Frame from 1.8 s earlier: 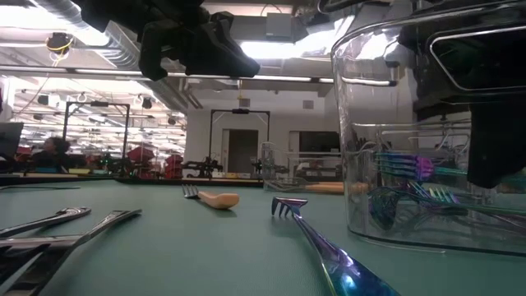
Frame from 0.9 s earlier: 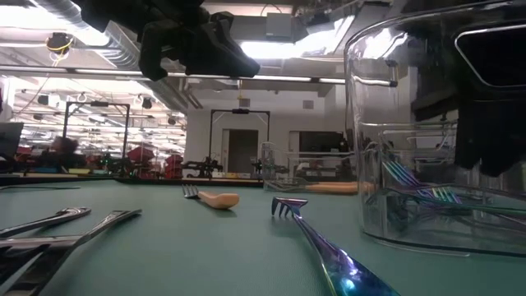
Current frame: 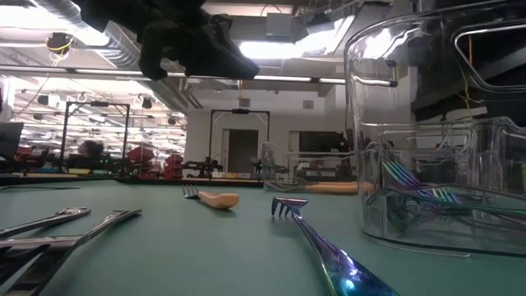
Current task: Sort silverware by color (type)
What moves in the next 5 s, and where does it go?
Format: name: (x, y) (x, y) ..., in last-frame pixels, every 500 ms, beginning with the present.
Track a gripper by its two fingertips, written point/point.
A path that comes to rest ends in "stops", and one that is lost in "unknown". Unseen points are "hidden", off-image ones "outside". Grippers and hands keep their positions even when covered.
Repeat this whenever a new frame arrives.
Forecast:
silver fork: (37, 187) (37, 187) (37, 187) (37, 187) (37, 187) (37, 187) (37, 187) (37, 187) (38, 188) (42, 188) (55, 186)
robot's left gripper: (257, 72)/(254, 75) (259, 74)/(259, 74) (249, 88)/(254, 82) (179, 104)/(186, 98) (80, 134)/(90, 134) (65, 142)/(76, 144) (41, 180)/(52, 181) (38, 182)/(52, 184) (23, 191)/(37, 193) (37, 193)/(40, 194) (64, 187)/(65, 187)
robot's right gripper: (431, 32)/(442, 46) (384, 37)/(391, 45) (346, 66)/(350, 69) (342, 75)/(346, 77) stops

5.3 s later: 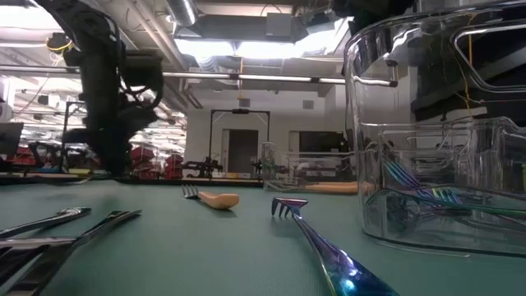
silver fork: (103, 178) (181, 146) (214, 109) (231, 100) (249, 92) (263, 85) (261, 88) (256, 90) (254, 91) (250, 92) (244, 87)
robot's left gripper: (115, 175)/(115, 175) (195, 135)/(195, 135) (228, 88)/(228, 87) (237, 50)/(237, 50) (270, 58)/(269, 58) (274, 73)/(273, 74) (269, 79)/(268, 80) (265, 80)/(264, 81) (265, 83)/(264, 84) (265, 85)/(264, 86) (268, 79)/(265, 84)
robot's right gripper: (343, 75)/(346, 78) (329, 65)/(332, 69) (303, 41)/(306, 50) (291, 37)/(295, 49) (278, 38)/(283, 51) (290, 49)/(296, 64) (286, 53)/(293, 67) (275, 45)/(282, 60) (266, 54)/(274, 69) (273, 70)/(273, 71) (275, 81)/(275, 81)

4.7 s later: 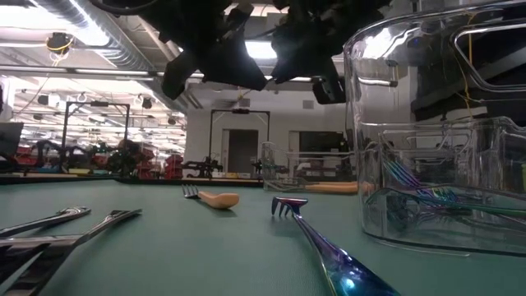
silver fork: (249, 93) (246, 86) (275, 84) (338, 66) (375, 97) (413, 129) (440, 150) (449, 158) (452, 175) (452, 181) (452, 185)
robot's left gripper: (265, 84)/(264, 87) (273, 69)/(270, 74) (284, 33)/(282, 38) (282, 44)/(280, 48) (282, 50)/(280, 53) stops
robot's right gripper: (273, 74)/(274, 74) (280, 89)/(280, 89) (297, 85)/(297, 85) (360, 63)/(360, 63) (417, 60)/(417, 60) (443, 118)/(443, 118) (444, 157)/(444, 157) (458, 164)/(459, 164) (464, 178)/(464, 178) (450, 183)/(450, 183) (448, 183)/(450, 183)

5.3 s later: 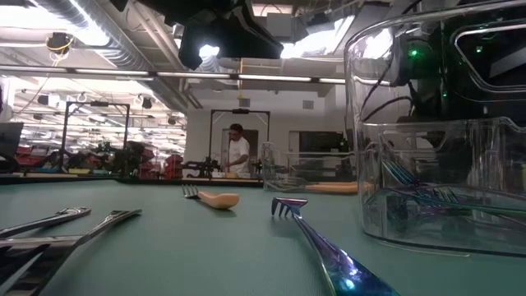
wooden-handled fork: (211, 197) (211, 197) (211, 197) (211, 197) (211, 197) (211, 197) (211, 197) (211, 197) (211, 197) (213, 197) (222, 196)
robot's left gripper: (282, 51)/(280, 54) (282, 51)/(280, 54) (268, 79)/(265, 83) (250, 105)/(245, 105) (225, 131)/(220, 131) (224, 129)/(218, 128) (218, 149)/(212, 149) (207, 185)/(200, 186) (207, 185)/(199, 186) (202, 201)/(194, 202) (197, 205)/(195, 205)
robot's right gripper: (443, 183)/(454, 183) (442, 183)/(455, 183) (438, 158)/(450, 158) (412, 131)/(422, 133) (395, 126)/(405, 129) (395, 125)/(404, 129) (394, 125)/(403, 129) (394, 125)/(403, 129) (394, 125)/(403, 129) (394, 125)/(403, 129) (386, 121)/(395, 126)

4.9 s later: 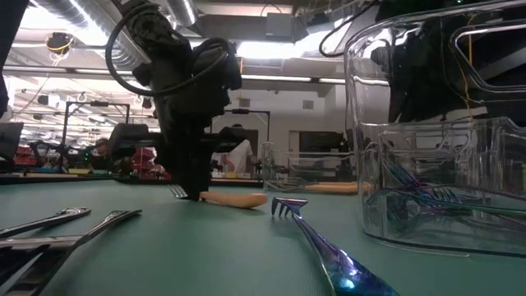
wooden-handled fork: (220, 197) (231, 190) (274, 140) (308, 100) (300, 103) (299, 104) (299, 104) (299, 103) (305, 112) (318, 108) (331, 107)
robot's left gripper: (198, 204)/(193, 205) (209, 192)/(207, 192) (255, 147)/(254, 148) (288, 110)/(287, 111) (286, 109)/(285, 110) (285, 109)/(284, 111) (286, 108)/(284, 111) (290, 100)/(288, 104) (283, 97)/(282, 101) (282, 95)/(281, 100) (290, 93)/(289, 98)
robot's right gripper: (389, 123)/(398, 127) (373, 110)/(380, 116) (342, 84)/(348, 93) (320, 71)/(325, 83) (309, 90)/(314, 103) (311, 98)/(314, 104) (311, 102)/(312, 104) (310, 109)/(311, 110) (307, 108)/(308, 110) (309, 111)/(310, 112) (326, 105)/(327, 105)

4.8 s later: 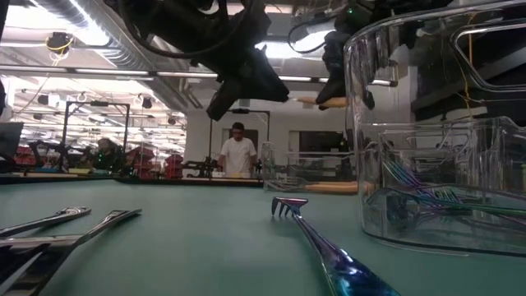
wooden-handled fork: (325, 102) (339, 113) (331, 158) (328, 167) (328, 175) (325, 181) (323, 185) stops
robot's left gripper: (287, 94)/(286, 98) (290, 95)/(289, 98) (289, 98)/(287, 102) (289, 98)/(287, 102) (289, 98)/(287, 102) (289, 98)/(287, 102) (287, 101)/(286, 105) (285, 99)/(284, 101) (255, 113)/(252, 113) (173, 124)/(164, 118) (52, 107)/(25, 100)
robot's right gripper: (318, 104)/(318, 105) (335, 117)/(336, 117) (336, 159)/(337, 159) (338, 175)/(338, 175) (342, 178)/(344, 178) (342, 178)/(344, 178) (325, 150)/(327, 151) (315, 121)/(315, 123) (310, 108)/(308, 110) (313, 96)/(309, 99) (314, 95)/(310, 98)

